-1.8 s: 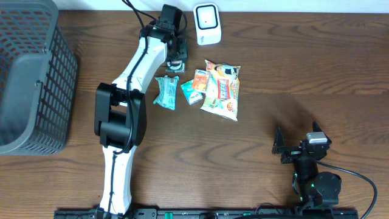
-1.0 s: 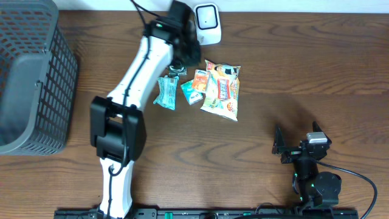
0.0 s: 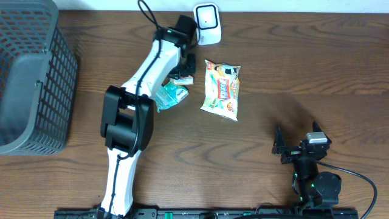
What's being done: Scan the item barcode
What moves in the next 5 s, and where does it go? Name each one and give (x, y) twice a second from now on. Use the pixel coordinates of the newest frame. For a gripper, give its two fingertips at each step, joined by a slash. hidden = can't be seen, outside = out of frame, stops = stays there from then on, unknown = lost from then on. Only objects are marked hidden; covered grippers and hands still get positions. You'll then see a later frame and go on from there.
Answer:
large yellow snack bag: (221, 90) (221, 90) (221, 90) (221, 90) (221, 90) (221, 90) (223, 95) (230, 105) (232, 109) (232, 111) (232, 113)
robot's left gripper: (182, 73)/(183, 73) (168, 56)/(185, 54) (87, 82)/(119, 65) (81, 88)/(113, 70) stops
robot's right gripper: (278, 125)/(311, 122) (278, 125)/(311, 122) (278, 123)/(311, 120) (281, 141)/(305, 117) (245, 75)/(273, 64) (225, 82)/(225, 82) (228, 108)/(228, 108) (246, 111)/(246, 111) (247, 131)/(247, 131) (234, 103)/(234, 103) (225, 112)/(228, 112)

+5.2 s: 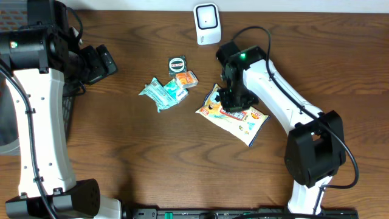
large yellow snack bag: (233, 114) (234, 117) (234, 117) (237, 113) (235, 109) (230, 102) (260, 115) (257, 110) (246, 99) stops
robot's right gripper: (232, 112)/(235, 112) (248, 132)/(251, 131) (213, 126)/(237, 110) (212, 122)/(233, 106) (231, 104)/(231, 104) (220, 90)/(220, 90) (267, 88)/(280, 95) (267, 114)/(277, 116) (246, 105)/(252, 106) (248, 108)/(249, 108) (246, 111)/(248, 111)

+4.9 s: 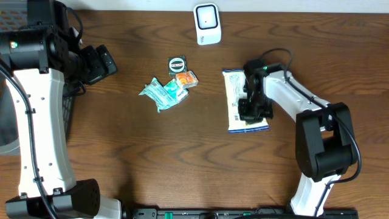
large yellow snack bag: (245, 100) (245, 100) (245, 100) (244, 100) (243, 98) (241, 98) (236, 91) (230, 77) (230, 69) (253, 115) (253, 115)
robot's right gripper: (247, 123)/(248, 123) (246, 77)/(248, 77) (246, 81)/(258, 81) (245, 118)/(259, 117) (248, 87)/(275, 90) (239, 90)/(260, 96) (237, 95)/(237, 95) (234, 68)/(234, 68) (232, 56)/(232, 56) (239, 95)/(249, 96) (256, 94)/(281, 97)

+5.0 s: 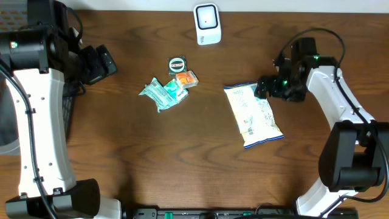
large yellow snack bag: (253, 115) (250, 114) (236, 99) (231, 54) (238, 70) (240, 85) (243, 100) (245, 109) (245, 109) (245, 110) (246, 113)
robot's right gripper: (256, 94)/(281, 97) (240, 109)/(257, 111) (231, 97)/(231, 97) (226, 50)/(226, 50) (249, 64)/(249, 64) (263, 88)/(266, 86) (215, 110)/(231, 98) (250, 108)/(250, 108) (246, 103)/(246, 103) (235, 90)/(238, 90) (241, 101)/(248, 101)

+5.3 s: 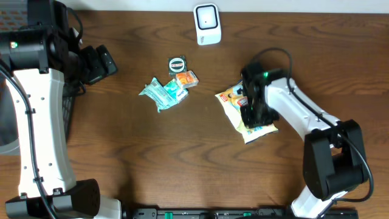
large yellow snack bag: (246, 113) (244, 116) (243, 117) (242, 117) (236, 116) (232, 115) (235, 112) (238, 109) (245, 106) (236, 89) (235, 96)
robot's right gripper: (252, 128)/(258, 127) (232, 120)/(243, 119) (234, 104)/(244, 103) (243, 99)/(271, 99) (235, 114)/(257, 114) (239, 120)/(239, 120) (242, 100)/(267, 101) (222, 105)/(249, 100) (240, 106)/(241, 105) (231, 86)/(231, 86) (229, 93)/(229, 93)

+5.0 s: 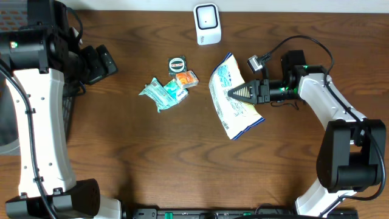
large yellow snack bag: (235, 96) (227, 86) (220, 26) (217, 60) (219, 76) (219, 78) (219, 72) (222, 64) (224, 56) (215, 33) (209, 18)
robot's right gripper: (229, 93)/(229, 93) (224, 81)/(224, 81) (216, 15)/(216, 15) (206, 0)/(206, 0) (211, 42)/(229, 37) (203, 48)/(229, 57) (218, 81)/(238, 90) (227, 92)/(240, 96) (224, 46)/(224, 46) outside (205, 5)/(205, 5)

